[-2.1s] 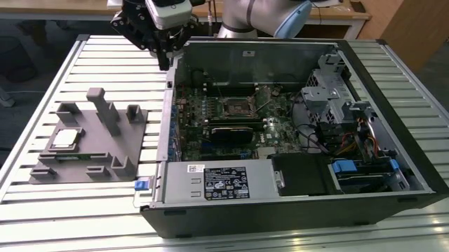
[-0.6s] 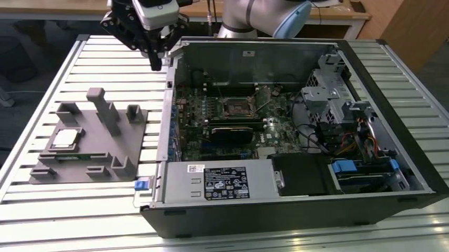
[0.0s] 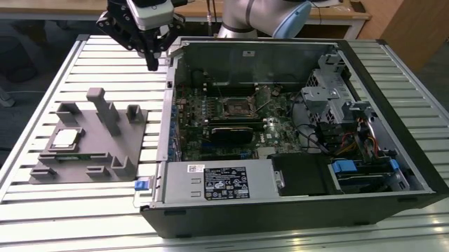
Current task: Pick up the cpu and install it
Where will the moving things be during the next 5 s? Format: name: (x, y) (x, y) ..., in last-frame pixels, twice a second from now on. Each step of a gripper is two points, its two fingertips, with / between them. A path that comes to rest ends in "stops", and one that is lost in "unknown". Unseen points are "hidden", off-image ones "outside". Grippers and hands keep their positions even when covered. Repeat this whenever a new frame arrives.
gripper: (157, 77)/(157, 77) (155, 77)/(154, 77) (152, 77)/(152, 77) (150, 77)/(149, 77) (147, 77)/(147, 77) (145, 77)/(145, 77) (143, 78)/(142, 78) (140, 78)/(140, 78) (138, 78)/(138, 78) (136, 78)/(136, 78) (134, 78)/(133, 78)

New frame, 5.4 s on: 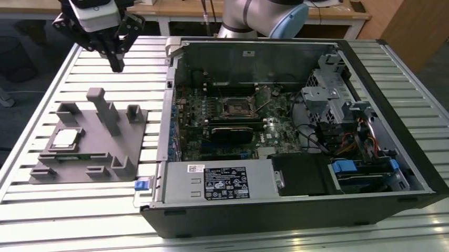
gripper: (125, 78)/(124, 78) (122, 79)/(121, 79) (119, 79)/(118, 79) (112, 79)/(111, 79) (109, 80)/(108, 80) (106, 80)/(105, 80) (103, 80)/(102, 80) (100, 80)/(100, 80) (97, 80)/(97, 80) (95, 80)/(94, 80) (92, 81)/(92, 81)

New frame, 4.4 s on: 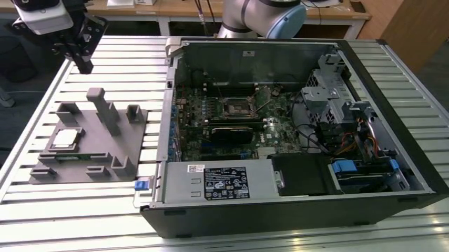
gripper: (95, 80)/(95, 80) (93, 81)/(92, 81) (90, 81)/(89, 81) (87, 81)/(87, 81) (85, 81)/(84, 81) (82, 81)/(82, 81) (79, 81)/(79, 81) (77, 82)/(77, 82) (75, 83)/(75, 83) (72, 83)/(72, 83) (68, 83)/(68, 83)

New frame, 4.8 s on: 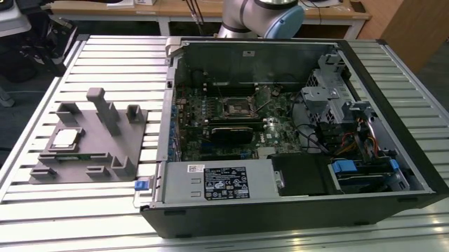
gripper: (70, 83)/(69, 83) (66, 83)/(65, 83) (62, 83)/(62, 83) (58, 84)/(58, 84) (55, 84)/(54, 84) (51, 84)/(50, 84) (46, 84)/(46, 84) (41, 85)/(40, 85) (36, 85)/(36, 85) (32, 85)/(32, 85) (29, 85)/(29, 85)

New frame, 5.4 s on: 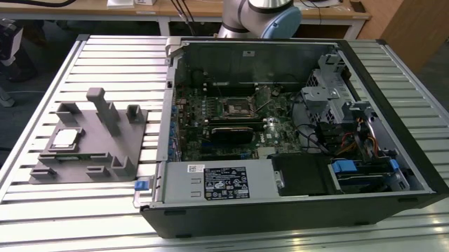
gripper: (26, 85)/(26, 85) (23, 85)/(23, 85) (23, 86)/(22, 86) (22, 88)/(22, 88) (23, 89)/(22, 89) (23, 90)/(23, 90) (25, 91)/(24, 91) (26, 92)/(26, 92) (28, 93)/(27, 93) stops

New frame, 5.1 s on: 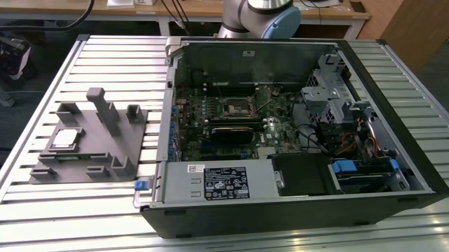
gripper: (31, 95)/(30, 95) (37, 97)/(28, 97) (43, 99)/(24, 98) (48, 101)/(21, 100) (50, 104)/(22, 103) (52, 107)/(24, 106) (54, 109)/(26, 109) (55, 110)/(27, 110) stops

